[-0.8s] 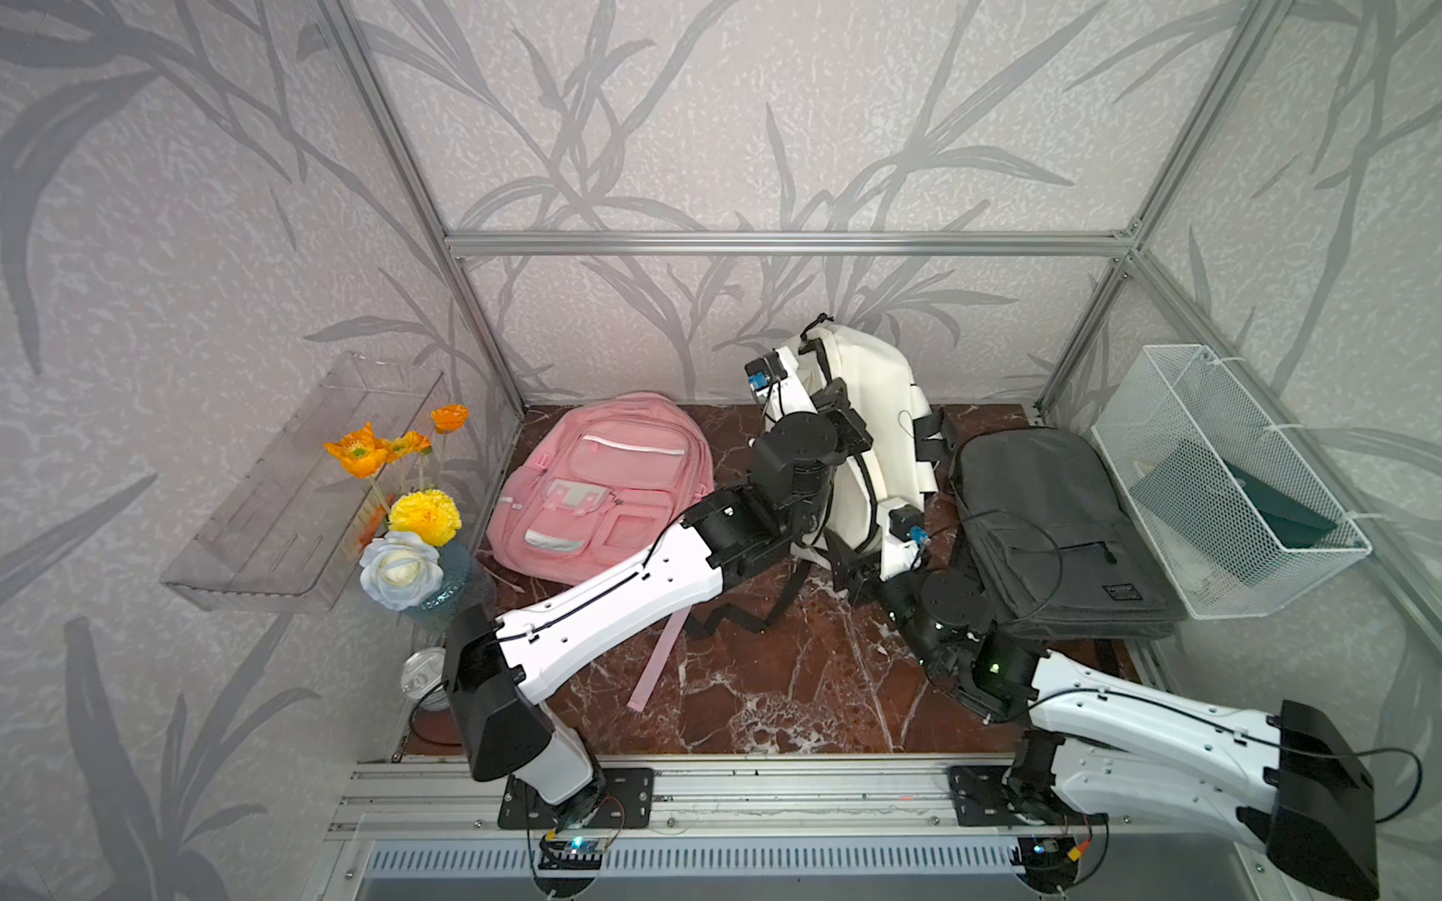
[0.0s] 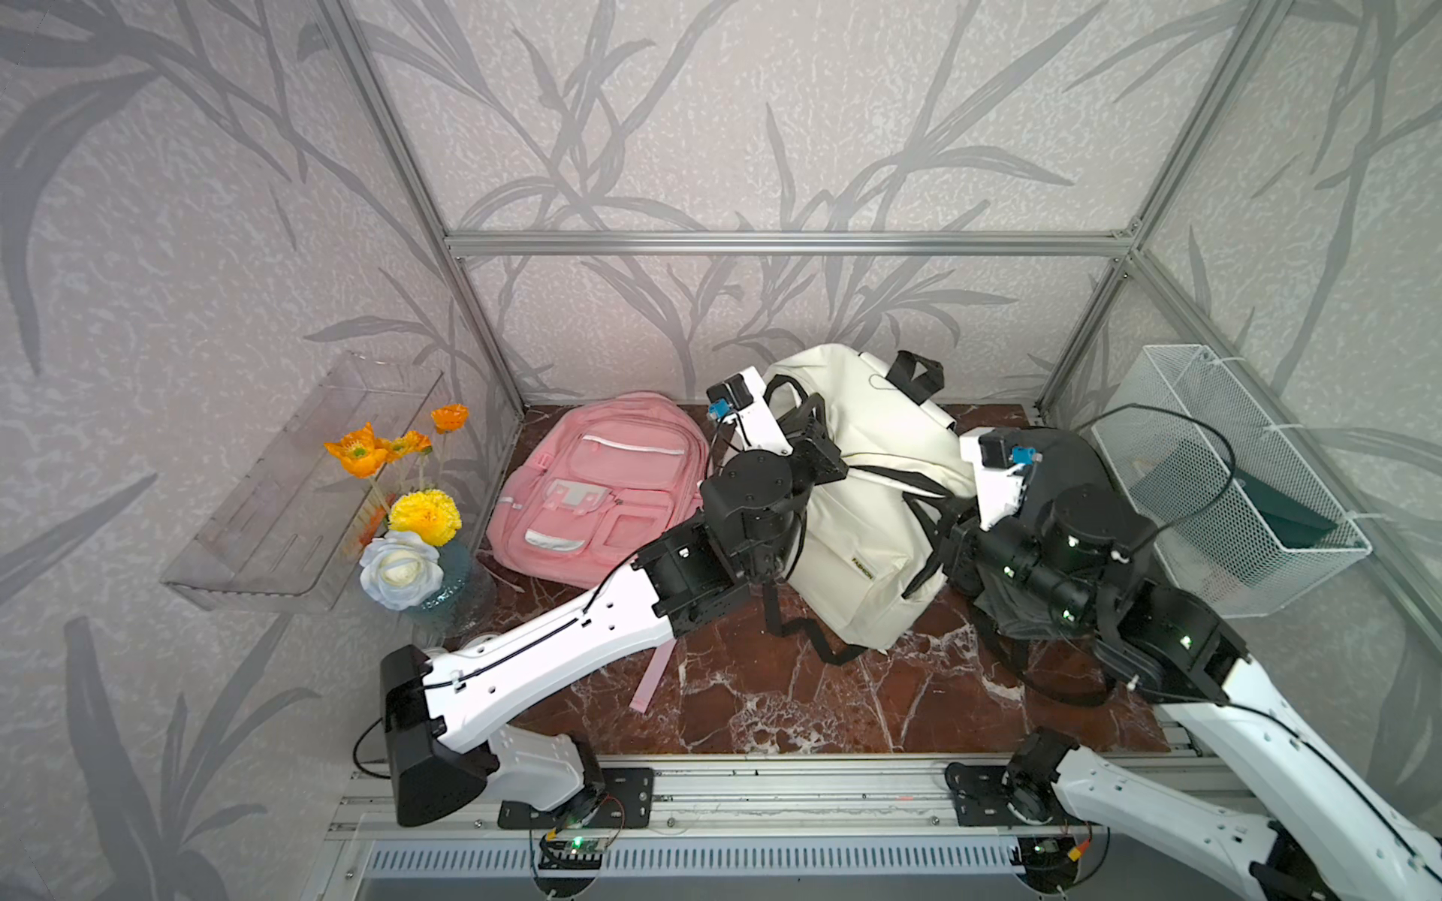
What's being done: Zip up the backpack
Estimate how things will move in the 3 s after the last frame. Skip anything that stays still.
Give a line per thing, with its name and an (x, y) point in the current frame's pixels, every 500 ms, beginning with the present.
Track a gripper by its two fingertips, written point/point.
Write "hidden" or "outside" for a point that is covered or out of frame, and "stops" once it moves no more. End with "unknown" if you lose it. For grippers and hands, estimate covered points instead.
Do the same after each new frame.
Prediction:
cream backpack: (868, 491) (812, 541) stops
robot's left gripper: (814, 397)/(815, 396) (784, 443)/(785, 443) (791, 446)/(793, 445) (757, 453)/(804, 436) (620, 459)/(677, 450) (565, 508)/(622, 505) (564, 528)/(622, 524)
robot's right gripper: (909, 490)/(920, 484) (866, 485)/(874, 485) (856, 463)/(866, 463) (872, 415)/(911, 417) (911, 443)/(964, 438) (933, 523)/(989, 519) (923, 526)/(977, 520)

